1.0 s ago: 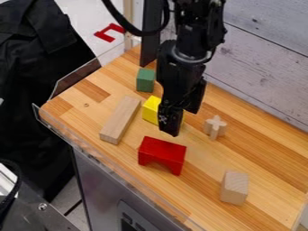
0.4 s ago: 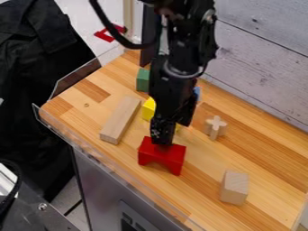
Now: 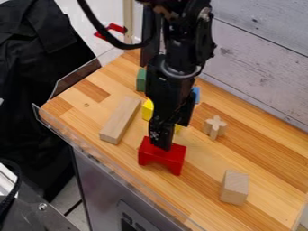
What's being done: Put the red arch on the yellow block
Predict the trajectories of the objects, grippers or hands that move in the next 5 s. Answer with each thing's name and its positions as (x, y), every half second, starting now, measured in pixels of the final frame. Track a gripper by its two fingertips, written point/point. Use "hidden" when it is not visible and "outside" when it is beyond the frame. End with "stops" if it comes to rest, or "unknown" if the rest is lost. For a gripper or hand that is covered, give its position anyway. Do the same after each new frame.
red arch block: (162, 155) (162, 155) (162, 155) (162, 155) (162, 156) (161, 157) (162, 151) (162, 118) (162, 100) (164, 96) (171, 96)
black robot gripper: (161, 147)/(181, 124) (162, 154)/(180, 130) (163, 161)/(180, 136) (160, 167)/(176, 142) (157, 170)/(172, 146) (159, 169)/(171, 149) (160, 162)/(173, 143) (159, 128)/(172, 111) (158, 109)/(172, 93) (160, 104)/(174, 89) (168, 104)/(181, 89)

